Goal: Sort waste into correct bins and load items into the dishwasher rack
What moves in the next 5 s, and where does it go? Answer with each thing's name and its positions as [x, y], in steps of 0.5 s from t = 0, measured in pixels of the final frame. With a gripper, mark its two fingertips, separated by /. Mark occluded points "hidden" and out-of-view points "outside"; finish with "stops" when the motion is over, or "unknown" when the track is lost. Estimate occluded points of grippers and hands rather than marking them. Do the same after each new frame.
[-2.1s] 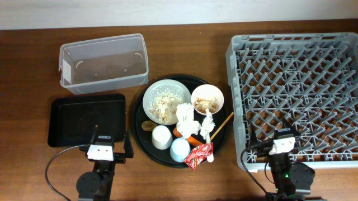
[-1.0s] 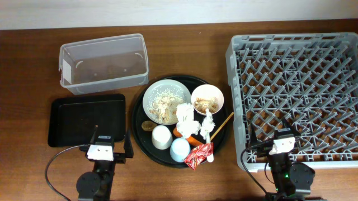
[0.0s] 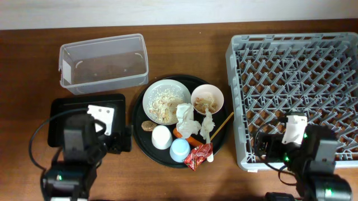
large crumpled white napkin: [187, 120] [187, 120] [188, 122] [115, 62] [111, 76] stops
small crumpled white napkin: [207, 124] [207, 124] [207, 124] [207, 124] [207, 125] [200, 124] [192, 121] hidden [133, 63] stops
robot's left gripper: [101, 123]/[132, 127] [163, 108]/[186, 118] [187, 113]/[187, 113] [105, 48]/[105, 48] [171, 87]/[188, 96] [204, 120]/[210, 123] [144, 67]/[144, 67] [108, 64]/[125, 61] [202, 131]/[218, 147] [202, 146]/[212, 158] [204, 150]/[204, 150]
robot's right gripper: [254, 133]/[282, 133] [268, 134]/[297, 146] [268, 135]/[297, 146] stops

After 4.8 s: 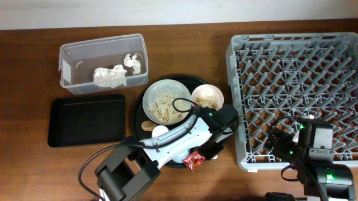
red wrapper: [196, 157] [193, 151] [149, 107] [105, 64] stops
light blue cup: [179, 151] [179, 150] [179, 150] [179, 150] [179, 150] [179, 150] [180, 150] [180, 150] [182, 150] [259, 123] [341, 116]
robot's left gripper: [205, 152]/[205, 152] [201, 140]/[201, 140] [145, 59]/[145, 59] [92, 52]/[113, 51] [85, 123]/[116, 115] [72, 134]/[102, 122] stops
robot's right gripper: [270, 135]/[299, 149] [270, 135]/[299, 149] [270, 135]/[299, 149] [270, 135]/[298, 148] [250, 127]/[279, 129] [178, 146]/[200, 130] [169, 153]/[191, 138] [170, 155]/[192, 140] [174, 151]/[187, 142] [220, 108]/[238, 105] outside

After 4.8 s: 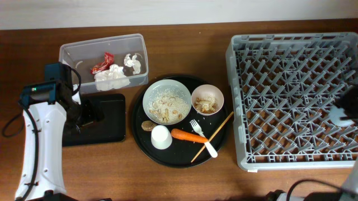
light blue cup: [341, 116] hidden hidden hidden [348, 132] [348, 132] [348, 132] hidden [348, 132] hidden hidden
white cup: [161, 137] [161, 137] [161, 137] [161, 137] [161, 137] [162, 137] hidden [304, 88] [342, 100] hidden hidden
robot's left gripper: [72, 132]/[102, 119] [73, 132]/[102, 119] [73, 132]/[102, 120] [73, 132]/[102, 119] [73, 132]/[102, 119] [73, 132]/[102, 119] [73, 132]/[102, 119] [73, 132]/[102, 119] [73, 131]/[102, 119] [73, 130]/[103, 118] [125, 121]/[153, 124]
robot's right gripper: [342, 103]/[357, 117] [356, 117]/outside [333, 103]/[356, 126] [169, 133]/[191, 117] [148, 142]/[166, 124] [154, 141]/[166, 129] [209, 83]/[228, 78] [357, 86]/outside [341, 86]/outside [273, 90]/[300, 99] [279, 109]/[307, 120]

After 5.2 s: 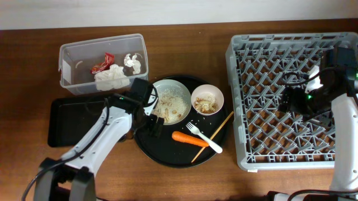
carrot: [190, 139] [190, 139] [195, 137] [196, 135] [196, 135] [196, 135] [196, 135] [196, 135] [179, 129] [127, 115] [91, 123]
white plastic fork: [204, 137] [204, 137] [208, 133] [209, 130] [209, 130] [209, 130] [209, 130] [209, 130] [211, 110] stops
wooden chopstick: [213, 137] [213, 137] [216, 132] stops
pink bowl: [208, 99] [208, 99] [206, 96] [203, 93] [203, 93] [203, 93] [203, 93] [203, 93] [205, 95] stops
robot's left gripper: [132, 124]/[158, 131] [141, 122]/[162, 131] [144, 128]/[155, 133] [139, 105]/[150, 110] [74, 117]/[85, 113] [55, 134]/[76, 120] [153, 104]/[171, 116] [188, 127]/[198, 144] [187, 135]/[191, 141] [115, 103]/[123, 104] [76, 129]/[84, 126]

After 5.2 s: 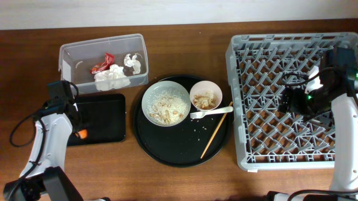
white plastic fork: [211, 112] [211, 112] [211, 112] [207, 106] [203, 104] stops
wooden chopstick: [216, 130] [216, 130] [216, 130] [216, 121] [212, 120] stops
grey plate: [166, 103] [166, 103] [166, 103] [158, 109] [150, 112] [133, 111] [104, 121] [111, 110] [111, 106] [106, 105] [101, 104]
pink bowl: [206, 96] [206, 96] [206, 96] [199, 91] [194, 90] stops
rice leftovers: [167, 108] [167, 108] [167, 108] [160, 112] [152, 115] [134, 113] [104, 126] [105, 122] [105, 120] [101, 121] [98, 121]
brownish food scraps: [205, 100] [205, 100] [205, 100] [198, 95] [194, 95] stops
robot's left gripper: [72, 129]/[85, 123] [138, 105]/[152, 109] [175, 124]/[180, 128] [176, 125]/[176, 125] [168, 127]/[168, 127] [158, 125]/[158, 125] [128, 120]/[128, 120] [127, 105]/[127, 105] [115, 101]/[115, 101] [107, 103]/[107, 103] [103, 102]/[103, 102]

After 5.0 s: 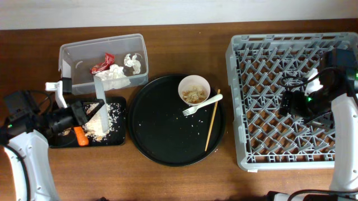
grey plate: [101, 104] [125, 101] [162, 118] [172, 124] [174, 126] [175, 129] [175, 132] stops
pink bowl: [194, 90] [194, 90] [194, 90] [194, 90] [194, 90] [191, 90] [132, 98] [93, 104] [89, 106] [93, 109] [94, 106]
brownish food scraps: [194, 95] [194, 95] [194, 95] hidden hidden hidden [92, 108] hidden hidden [90, 124] [93, 126]
robot's left gripper: [103, 102]/[103, 102] [112, 100]/[112, 100] [185, 131]/[185, 131] [192, 94]/[204, 107] [202, 97]/[210, 106] [203, 101]/[203, 101] [173, 102]/[173, 102] [101, 104]/[101, 104] [84, 99]/[84, 99] [89, 103]/[89, 103] [88, 104]/[88, 104]

